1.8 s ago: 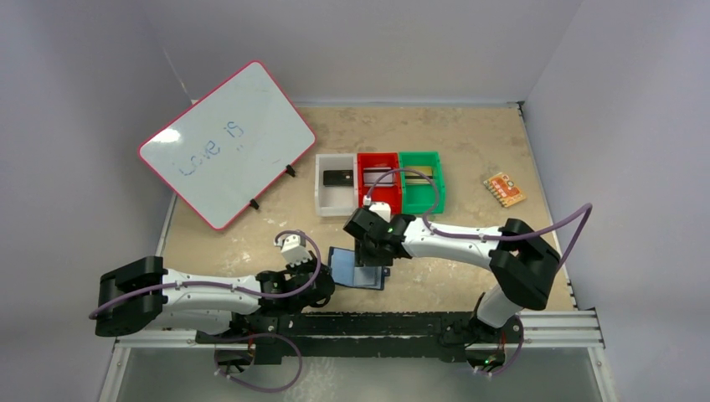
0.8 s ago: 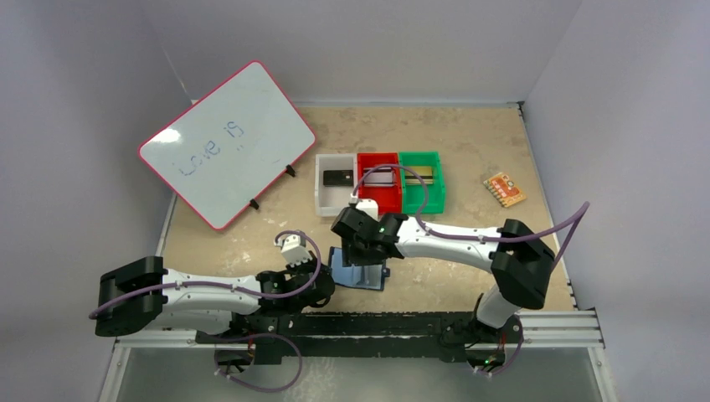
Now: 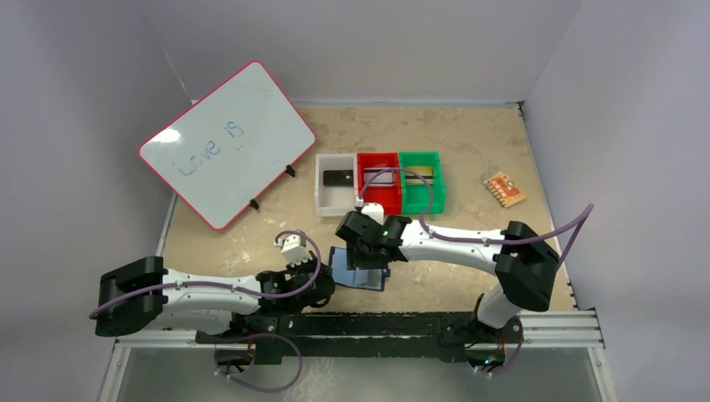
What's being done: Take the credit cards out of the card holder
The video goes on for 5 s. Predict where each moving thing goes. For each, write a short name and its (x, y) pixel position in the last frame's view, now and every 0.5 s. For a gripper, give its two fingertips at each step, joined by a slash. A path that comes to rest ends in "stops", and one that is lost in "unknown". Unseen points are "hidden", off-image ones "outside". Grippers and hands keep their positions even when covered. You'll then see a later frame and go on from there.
robot's left gripper: (329, 267)/(331, 267) (330, 268)/(331, 267) (330, 268)/(331, 267) (330, 268)/(331, 267) (322, 265)/(333, 262) (314, 255)/(334, 250) (319, 253)/(340, 250) (331, 261)/(342, 259) (336, 265)/(338, 264) stops
robot's right gripper: (352, 265)/(369, 264) (355, 263)/(372, 262) (336, 259)/(354, 257) (365, 272)/(383, 271) (358, 254)/(375, 254) (352, 251)/(368, 252) (350, 247)/(372, 251) (350, 254)/(366, 258) (352, 260)/(365, 263) (350, 268)/(360, 271) (348, 267)/(356, 270)

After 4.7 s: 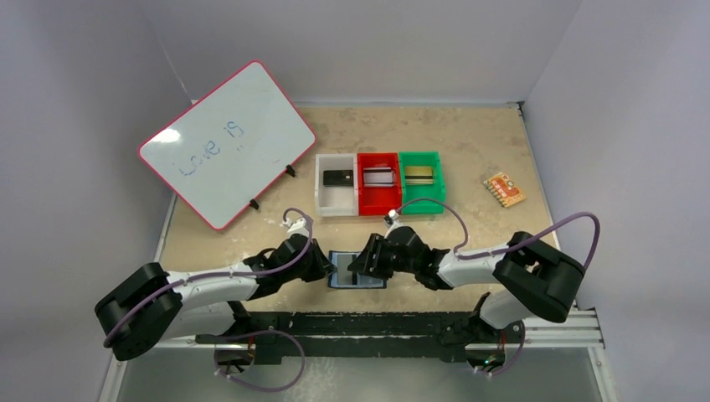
black credit card: (347, 269) (346, 267) (345, 265) (350, 265) (353, 266) (354, 266) (357, 262) (361, 258) (359, 251) stops
robot's left gripper: (333, 267)/(334, 267) (333, 267)/(334, 266) (332, 266)/(333, 265) (330, 266)/(331, 266) (330, 267)/(334, 266) (333, 267)/(334, 267) (328, 266)/(329, 265) (320, 265)/(330, 263) (312, 258)/(326, 254) (305, 244)/(319, 240) (332, 240)/(343, 240)
robot's right gripper: (349, 267)/(358, 270) (346, 265)/(354, 268) (352, 267)/(353, 267) (358, 266)/(358, 266) (360, 267)/(360, 268) (356, 266)/(358, 267) (360, 261)/(360, 261) (366, 257)/(366, 257) (364, 253)/(364, 253) (365, 247)/(365, 247) (360, 254)/(360, 254)

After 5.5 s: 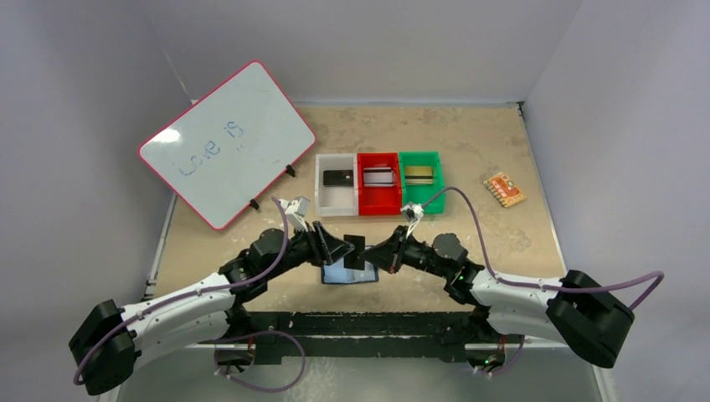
black credit card: (354, 252) (354, 250) (356, 244) (358, 229) hidden hidden hidden hidden hidden hidden hidden
robot's left gripper: (344, 244)/(353, 245) (349, 249)/(352, 249) (349, 250)/(351, 250) (329, 243)/(341, 243) (282, 237)/(301, 231) (271, 242)/(296, 234) (262, 231)/(288, 222) (250, 230)/(275, 219) (245, 230)/(269, 217) stops
robot's right gripper: (360, 253)/(360, 253) (360, 250)/(360, 250) (359, 249)/(359, 249) (360, 242)/(360, 242) (356, 187)/(356, 187) (343, 172)/(343, 172) (338, 173)/(338, 173) (334, 170)/(334, 170) (337, 167)/(337, 167) (337, 171)/(337, 171) (337, 173)/(337, 169)

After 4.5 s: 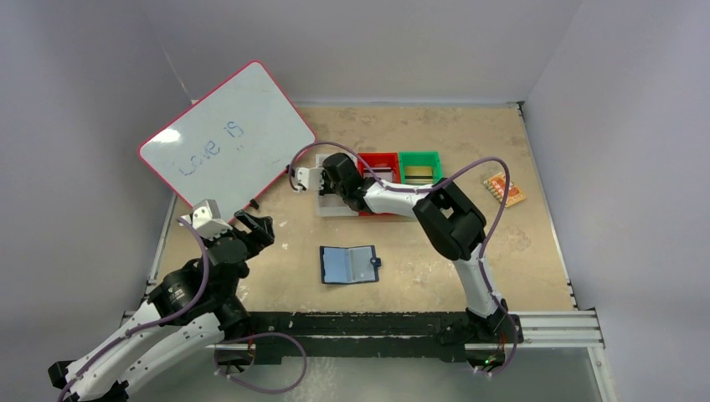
robot's left gripper: (245, 230)/(269, 217) (245, 230)/(269, 217) (245, 230)/(270, 217) (246, 230)/(270, 217) (247, 230)/(271, 218) (250, 231)/(276, 219) (286, 243)/(312, 236) (306, 257)/(328, 252) (312, 265)/(332, 260) (317, 267)/(332, 263) (320, 268)/(328, 267)
robot's right gripper: (338, 171)/(338, 171) (337, 173)/(337, 169) (340, 177)/(340, 172) (336, 178)/(336, 170) (335, 177)/(335, 169) (332, 162)/(345, 146) (356, 221)/(371, 218) (350, 253)/(361, 251) (350, 263)/(359, 262) (356, 263)/(366, 262) (362, 263)/(374, 263)

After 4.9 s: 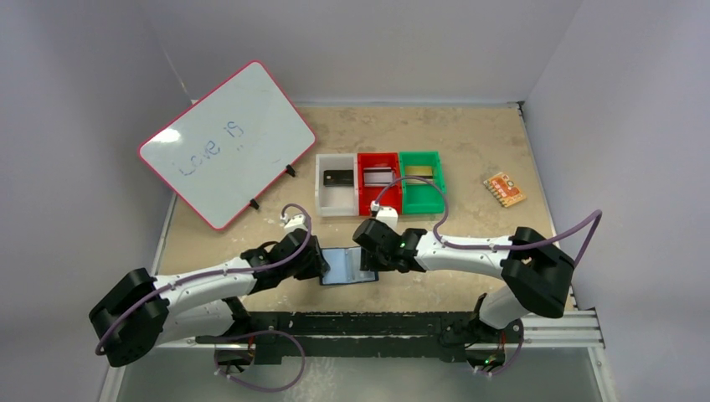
robot's right gripper: (362, 264)/(375, 263) (359, 264)/(372, 264) (356, 265)/(367, 265) (356, 263)/(364, 263) (352, 264)/(366, 264) (344, 260)/(364, 259) (342, 258)/(360, 257) (351, 258)/(372, 257) (349, 260)/(369, 260) stops

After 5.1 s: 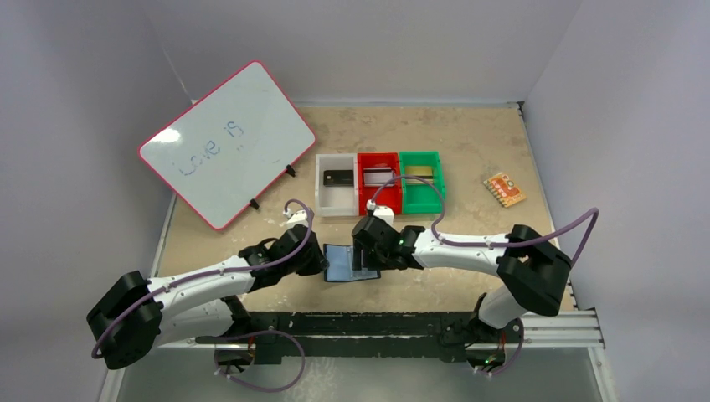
robot's left gripper: (326, 263)/(328, 263) (327, 262)/(328, 262) (327, 263)/(329, 262) (322, 259)/(326, 259) (312, 257)/(321, 256) (303, 254)/(313, 251) (309, 256)/(323, 252) (315, 260)/(323, 258) (318, 263)/(323, 262) stops
robot's right gripper: (354, 264)/(374, 263) (353, 262)/(369, 262) (336, 260)/(353, 259) (325, 260)/(341, 259) (319, 257)/(335, 255) (319, 255)/(335, 252) (340, 254)/(355, 253) (350, 264)/(366, 263) (351, 265)/(367, 264) (336, 261)/(351, 260) (351, 263)/(368, 261)

